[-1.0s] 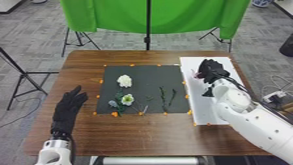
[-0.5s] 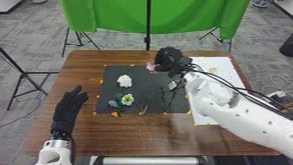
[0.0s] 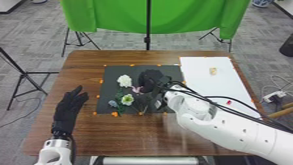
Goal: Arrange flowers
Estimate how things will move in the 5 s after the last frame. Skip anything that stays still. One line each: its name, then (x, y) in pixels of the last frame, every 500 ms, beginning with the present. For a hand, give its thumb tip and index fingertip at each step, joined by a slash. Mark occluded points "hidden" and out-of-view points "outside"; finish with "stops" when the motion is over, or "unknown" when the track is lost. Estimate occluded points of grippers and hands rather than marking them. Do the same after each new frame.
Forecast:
pink flower: (138, 90) (140, 97) stops
peach daisy: (213, 71) (213, 71) (213, 71) (213, 71) (213, 71) hidden hidden hidden hidden (172, 83) (171, 87)
right robot hand: (141, 91)/(140, 86) (144, 90)/(144, 84) (168, 69)/(171, 61) (209, 60)/(222, 54) (208, 72)/(221, 64) (204, 73)/(215, 66) (209, 74)/(211, 71) (197, 78)/(199, 74) (185, 81)/(186, 77) (173, 85)/(174, 81) (189, 77)/(193, 70)

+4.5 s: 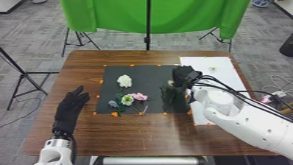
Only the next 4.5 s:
peach daisy: (172, 83) (171, 87) (170, 92) stops
small cream flower bud: (213, 69) hidden hidden hidden hidden (189, 79) (179, 95) (179, 96) stops
left robot hand: (88, 94)/(82, 86) (88, 94)/(82, 87) (88, 94)/(82, 87) (88, 94)/(83, 86) (88, 94)/(83, 86) (88, 94)/(83, 86) (89, 94)/(83, 86) (89, 89)/(84, 82) (89, 85)/(84, 78) (89, 81)/(84, 74)
right robot hand: (173, 85)/(174, 81) (189, 77)/(193, 70) (205, 68)/(212, 59) (210, 73)/(213, 62) (211, 71)/(212, 68) (190, 80)/(192, 76) (178, 99)/(182, 93) (189, 92)/(194, 86) (200, 85)/(205, 79) (209, 80)/(215, 73)

